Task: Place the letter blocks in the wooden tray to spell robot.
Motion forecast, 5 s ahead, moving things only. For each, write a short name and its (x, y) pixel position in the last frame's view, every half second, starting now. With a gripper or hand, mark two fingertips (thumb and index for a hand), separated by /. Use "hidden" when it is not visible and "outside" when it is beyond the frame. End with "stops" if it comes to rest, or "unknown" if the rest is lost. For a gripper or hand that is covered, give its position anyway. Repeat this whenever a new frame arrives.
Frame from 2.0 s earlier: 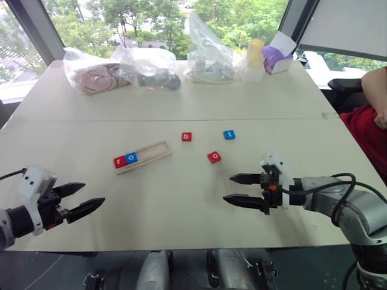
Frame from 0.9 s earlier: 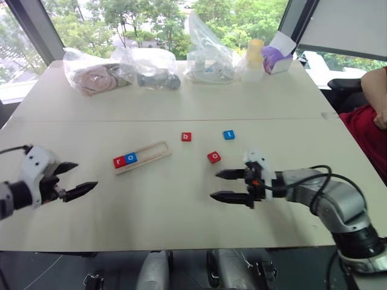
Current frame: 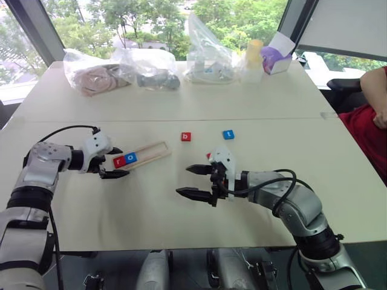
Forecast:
wooden tray: (142, 158) (155, 163) (171, 175) (170, 175) (166, 176) stops
red letter r block: (119, 162) (132, 165) (148, 172) (147, 173) (144, 175) (139, 175) (139, 175) (143, 174) stops
blue letter o block: (131, 158) (144, 162) (160, 172) (159, 173) (156, 173) stops
red letter b block: (186, 137) (186, 137) (184, 137) (184, 137) (180, 137) (175, 137) (175, 138) (206, 133) (242, 162) (245, 175) (246, 175)
red letter o block: (214, 157) (214, 157) (211, 156) (211, 156) (207, 157) hidden hidden hidden (206, 157) stops
blue letter t block: (229, 135) (229, 135) (226, 134) (226, 134) (222, 134) (216, 134) (216, 134) (221, 134) stops
left gripper: (123, 152)/(130, 173) (137, 156)/(141, 176) (155, 164)/(153, 185) (154, 165)/(151, 190) (117, 134)/(129, 156) (115, 143)/(134, 161) (117, 143)/(137, 160) (139, 148)/(155, 169) (166, 153)/(177, 180) (165, 153)/(174, 179) (152, 152)/(159, 179)
right gripper: (185, 169)/(175, 190) (203, 158)/(190, 176) (226, 150)/(210, 161) (229, 151)/(212, 162) (188, 127)/(174, 139) (180, 129)/(163, 138) (179, 136)/(166, 141) (211, 131)/(200, 137) (247, 158)/(238, 165) (249, 167)/(236, 177) (252, 157)/(237, 179)
human hand on the left: (386, 121)/(381, 127) (386, 121)/(381, 127) (386, 120)/(382, 126) (385, 118)/(382, 124) (386, 114)/(383, 122) (382, 107)/(377, 118) (379, 108)/(372, 120) (383, 115)/(379, 123) (386, 117)/(383, 124) stops

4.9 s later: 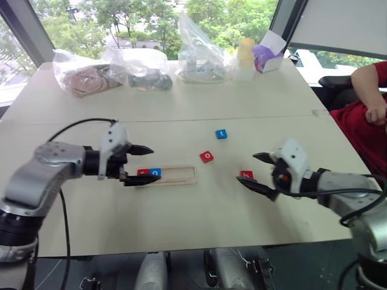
red letter b block: (246, 175) (246, 175) (244, 175) (196, 154) (169, 165) (165, 171) (165, 173) stops
red letter o block: (206, 156) (206, 156) (205, 156) (204, 157) hidden hidden hidden (207, 156) (206, 156) (206, 156) (222, 158)
left gripper: (154, 151)/(161, 178) (141, 158)/(148, 185) (131, 163)/(138, 189) (110, 167)/(120, 190) (110, 172)/(123, 195) (112, 172)/(126, 195) (112, 172)/(126, 195) (124, 161)/(138, 184) (155, 144)/(169, 167) (156, 150)/(168, 173) (168, 155)/(179, 179)
right gripper: (252, 155)/(236, 177) (250, 163)/(243, 187) (247, 169)/(244, 184) (199, 149)/(197, 161) (171, 158)/(170, 171) (167, 164)/(165, 177) (165, 159)/(164, 181) (197, 119)/(184, 140) (215, 147)/(200, 155) (211, 151)/(201, 158) (226, 154)/(216, 162)

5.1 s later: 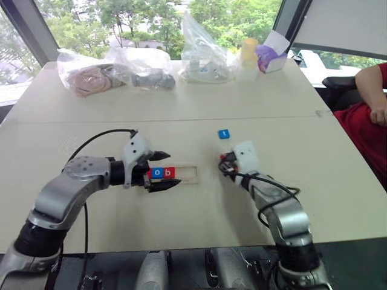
red letter o block: (226, 158) (247, 170) (247, 170) (246, 170) (242, 169) (189, 161) (179, 171) stops
left gripper: (171, 156)/(181, 180) (184, 155)/(192, 181) (162, 156)/(168, 183) (147, 158)/(156, 184) (133, 159)/(144, 184) (113, 157)/(126, 180) (117, 160)/(129, 183) (123, 153)/(137, 176) (131, 146)/(145, 167) (151, 133)/(165, 154) (161, 134)/(173, 155)
right gripper: (230, 155)/(220, 163) (250, 166)/(238, 173) (253, 146)/(238, 167) (247, 158)/(241, 173) (241, 164)/(240, 176) (188, 155)/(187, 167) (178, 165)/(177, 178) (192, 146)/(184, 159) (209, 123)/(194, 137) (222, 123)/(207, 135) (222, 128)/(212, 136)
human hand on the left: (386, 117)/(384, 124) (386, 115)/(384, 123) (386, 117)/(384, 124) (386, 118)/(383, 125) (386, 115)/(381, 124) (386, 113)/(383, 121) (386, 109)/(381, 120) (386, 110)/(382, 121) (386, 112)/(383, 121) (386, 108)/(382, 119) (386, 107)/(381, 118)

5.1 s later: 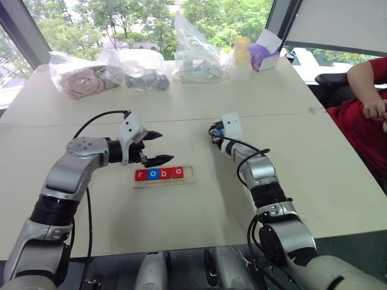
blue letter t block: (218, 132) (236, 150) (243, 163) (246, 168) (244, 168) (244, 167) (226, 169) (208, 170) (193, 171) (189, 170) (188, 170)
left gripper: (163, 135)/(174, 156) (174, 150)/(181, 176) (174, 152)/(181, 178) (169, 152)/(175, 177) (161, 152)/(168, 178) (149, 152)/(156, 178) (139, 155)/(149, 178) (130, 157)/(141, 179) (123, 159)/(136, 180) stops
right gripper: (222, 128)/(212, 135) (240, 146)/(230, 153) (245, 143)/(230, 155) (246, 138)/(231, 155) (247, 160)/(246, 181) (242, 161)/(241, 173) (225, 163)/(223, 175) (207, 164)/(205, 176) (191, 165)/(190, 178) (187, 164)/(186, 177) (187, 161)/(185, 176)

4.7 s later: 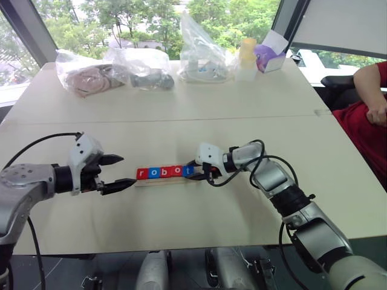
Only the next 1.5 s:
right gripper: (186, 164)/(185, 177) (187, 159)/(185, 176) (189, 153)/(186, 175) (189, 150)/(186, 175)

